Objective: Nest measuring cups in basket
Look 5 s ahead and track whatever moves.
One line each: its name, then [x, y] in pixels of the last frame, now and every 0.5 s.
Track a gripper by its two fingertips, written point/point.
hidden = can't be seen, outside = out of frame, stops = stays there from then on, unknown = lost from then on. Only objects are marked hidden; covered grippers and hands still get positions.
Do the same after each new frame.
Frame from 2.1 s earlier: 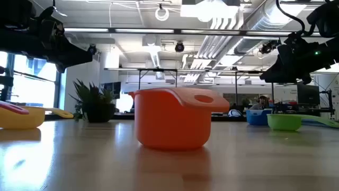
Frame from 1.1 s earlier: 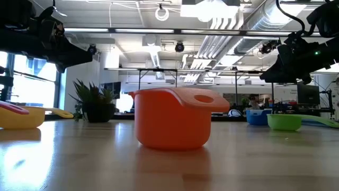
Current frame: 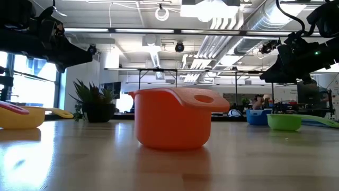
robot's left gripper: [93, 59]/[93, 57] [93, 59]/[93, 57] [93, 59]/[93, 57] [93, 59]/[93, 57] [93, 60]/[93, 57] [93, 60]/[93, 57] [93, 61]/[93, 58] [93, 43]/[94, 38] [92, 21]/[92, 15] [93, 26]/[94, 22] [90, 35]/[91, 31]
robot's right gripper: [260, 79]/[264, 82] [260, 79]/[264, 82] [260, 79]/[264, 82] [260, 79]/[264, 82] [260, 79]/[264, 82] [259, 79]/[264, 82] [256, 71]/[260, 77] [255, 19]/[255, 29] [236, 7]/[237, 17] [216, 24]/[221, 34] [203, 36]/[212, 46]

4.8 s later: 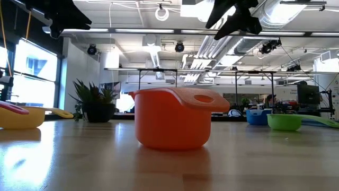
orange measuring cup: [176, 117] [176, 117] [176, 117] [176, 117] [181, 115] [194, 99] [226, 83] [230, 92] [234, 102] [238, 111] [238, 114]
robot's left gripper: [91, 29]/[92, 25] [89, 37]/[90, 33] stops
robot's right gripper: [207, 30]/[215, 40] [200, 40]/[210, 51] [193, 66]/[205, 76] [191, 99]/[204, 108] [198, 108]/[204, 112] [202, 100]/[202, 101] [218, 84]/[218, 84] [218, 93]/[218, 93] [217, 103]/[217, 103] [220, 103]/[220, 103] [221, 104]/[220, 104]

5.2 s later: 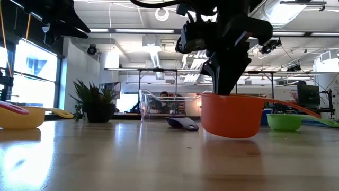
robot's left gripper: [89, 38]/[91, 33] [89, 38]/[91, 33] [89, 38]/[91, 33] [90, 33]/[91, 28] [98, 0]/outside outside outside [16, 29]/[11, 21] outside outside outside
robot's right gripper: [221, 104]/[220, 104] [222, 103]/[220, 104] [217, 95]/[214, 98] [202, 68]/[202, 73] [187, 41]/[192, 49] [185, 38]/[191, 46] [184, 40]/[189, 47] [186, 42]/[190, 49] [188, 45]/[191, 51] stops

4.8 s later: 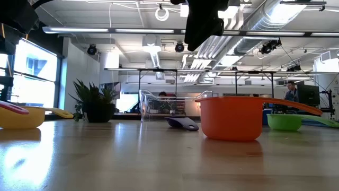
red measuring cup: [10, 108] [8, 108] [15, 90] [21, 72] [88, 87] [105, 97] [92, 103] [88, 111] [88, 117] stops
robot's left gripper: outside outside outside [13, 92]/[13, 92] [107, 90]/[107, 90] [114, 110]/[114, 110] [96, 112]/[96, 112] [100, 112]/[98, 111] [100, 104]/[97, 102] [85, 66]/[83, 64] [69, 33]/[67, 29]
robot's right gripper: [189, 45]/[191, 51] [190, 44]/[192, 50] [191, 44]/[193, 50] [193, 40]/[196, 46] [196, 24]/[199, 27] [196, 25]/[200, 29] [194, 23]/[198, 27] [194, 23]/[198, 27] [194, 22]/[198, 27] [180, 12]/[184, 17] outside/[157, 2]

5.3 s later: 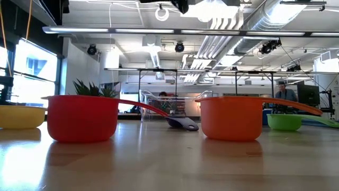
red measuring cup: [88, 117] [88, 117] [88, 117] [88, 117] [94, 116] [102, 97] [142, 70] [193, 44] [223, 36] [237, 52] [238, 76]
robot's left gripper: [60, 25]/[58, 21] [60, 17]/[59, 12] [61, 17]/[60, 13] [62, 18]/[62, 13] [62, 18]/[62, 14] [64, 18]/[63, 14] [64, 18]/[63, 14] [65, 19]/[65, 15] [67, 18]/[67, 14] stops
robot's right gripper: outside/[140, 1] [112, 30]/[118, 40] [97, 76]/[105, 84] [98, 99]/[106, 105] [107, 112]/[113, 116] [109, 107]/[109, 107] [130, 62]/[131, 63] [201, 48]/[201, 49] [227, 44]/[227, 44] [238, 62]/[238, 62] [240, 84]/[240, 84]

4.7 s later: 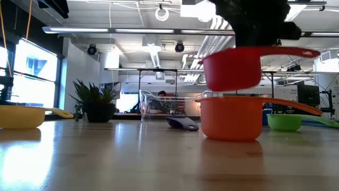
red measuring cup: [239, 67] [237, 84] [238, 88] [238, 98] [238, 108] [238, 112] stops
yellow measuring cup: [24, 116] [24, 116] [24, 116] [24, 116] [24, 116] [24, 116] [24, 116] [24, 116] [24, 116] [24, 116] [33, 116]
robot's left gripper: [67, 18]/[67, 14] [67, 18]/[68, 14] [68, 18]/[68, 14] [68, 18]/[68, 14] [67, 18]/[67, 14] [60, 20]/[62, 16] [37, 37]/[42, 36] [26, 73]/[34, 72] [23, 96]/[30, 95] [28, 108]/[34, 109] [29, 114]/[31, 114]
robot's right gripper: [239, 73]/[239, 73] [236, 84]/[236, 84] [238, 89]/[238, 89] [237, 89]/[242, 90] [225, 75]/[229, 76] [183, 44]/[186, 46] [178, 29]/[179, 31] [184, 34]/[185, 36] stops

